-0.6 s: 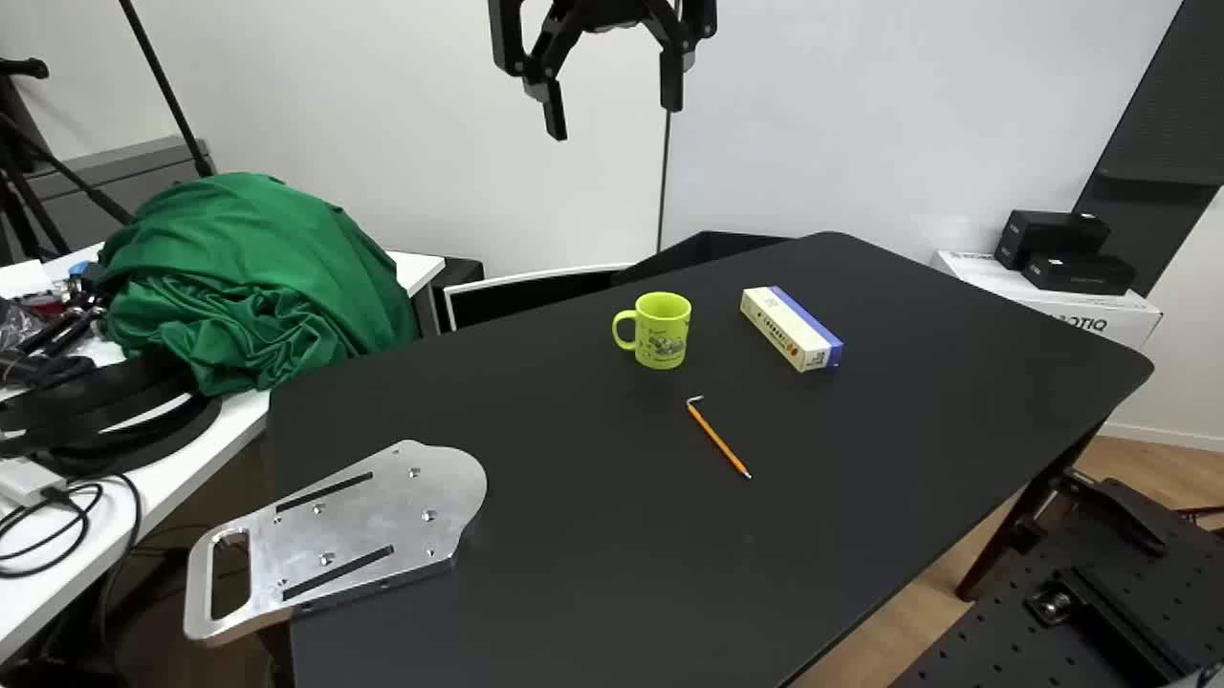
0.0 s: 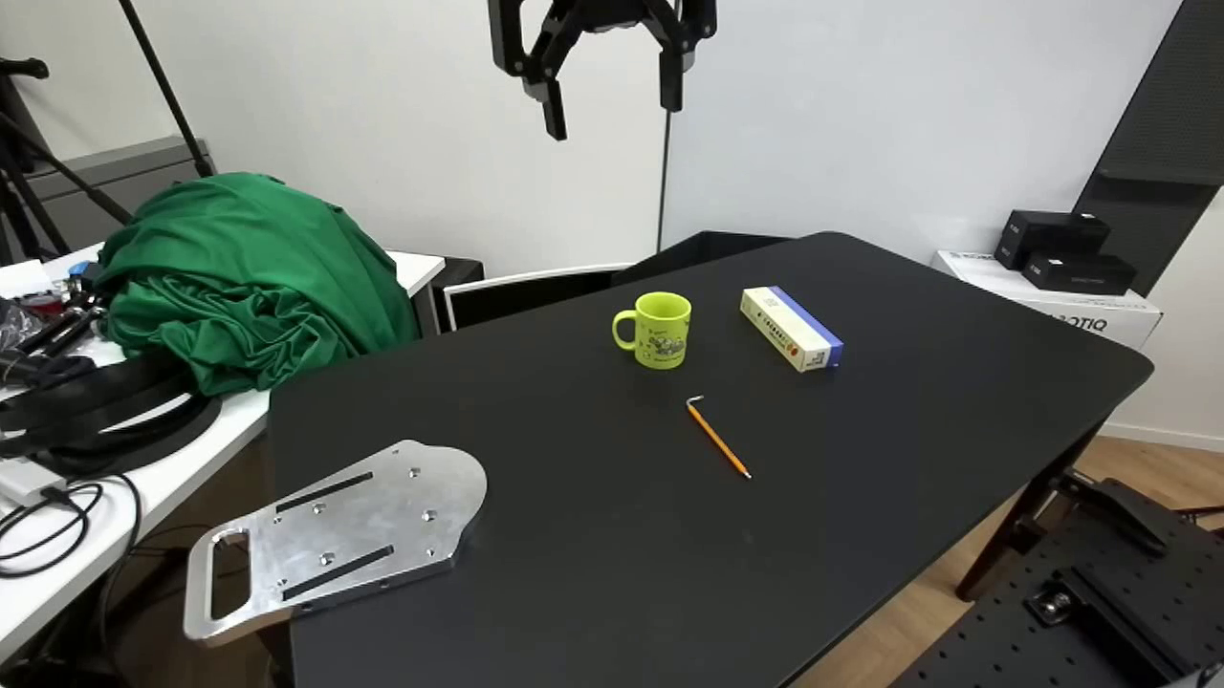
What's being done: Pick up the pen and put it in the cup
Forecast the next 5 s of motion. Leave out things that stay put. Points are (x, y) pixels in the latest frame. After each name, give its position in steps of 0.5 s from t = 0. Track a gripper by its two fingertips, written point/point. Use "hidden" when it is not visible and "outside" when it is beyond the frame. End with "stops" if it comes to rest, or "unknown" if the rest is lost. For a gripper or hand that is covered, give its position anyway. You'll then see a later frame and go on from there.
black robot gripper: (558, 138)/(671, 109) (610, 202)/(708, 178) (661, 267)/(746, 247) (710, 330)/(780, 314) (712, 371)/(781, 354) (714, 413)/(782, 394) (712, 443)/(778, 423) (704, 456)/(768, 435) (704, 461)/(757, 443) (711, 459)/(736, 451) (723, 455)/(736, 451)

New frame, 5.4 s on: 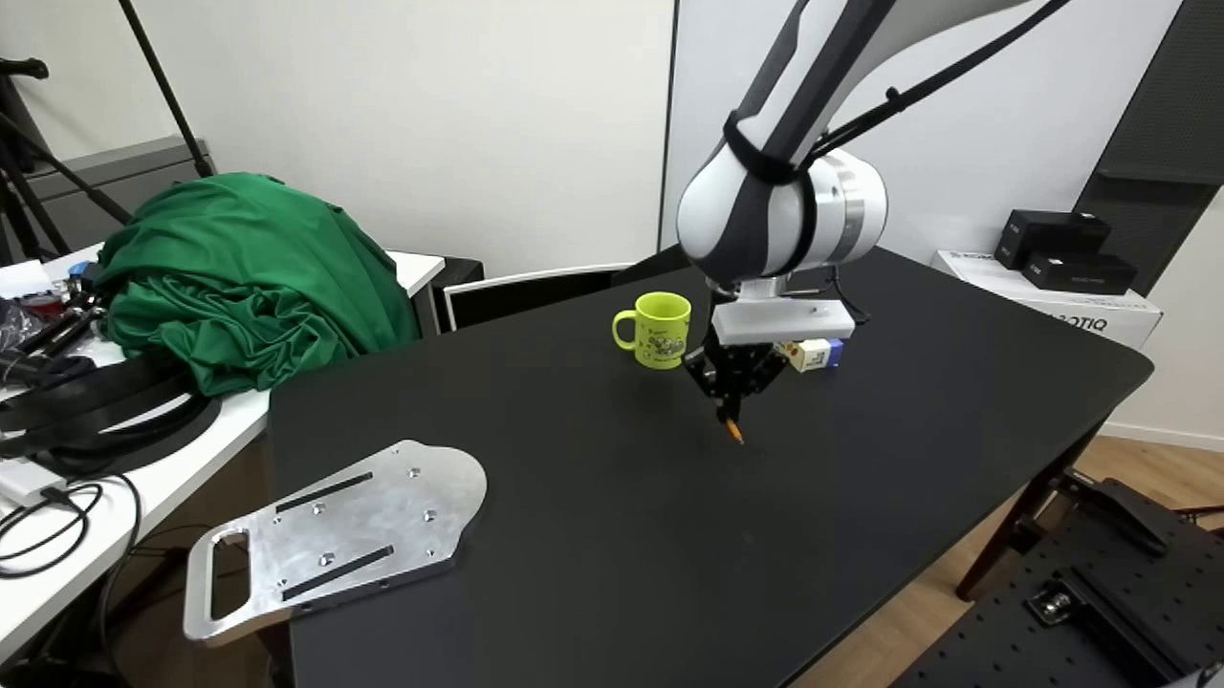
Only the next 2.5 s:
orange pencil: (723, 411) (737, 347) (723, 312) (682, 284) (662, 280) (660, 292)
black robot gripper: (723, 420)/(734, 419) (733, 361)/(745, 361) (713, 321)/(725, 323) (673, 290)/(682, 293) (651, 282)/(661, 286) (646, 294)/(656, 298)

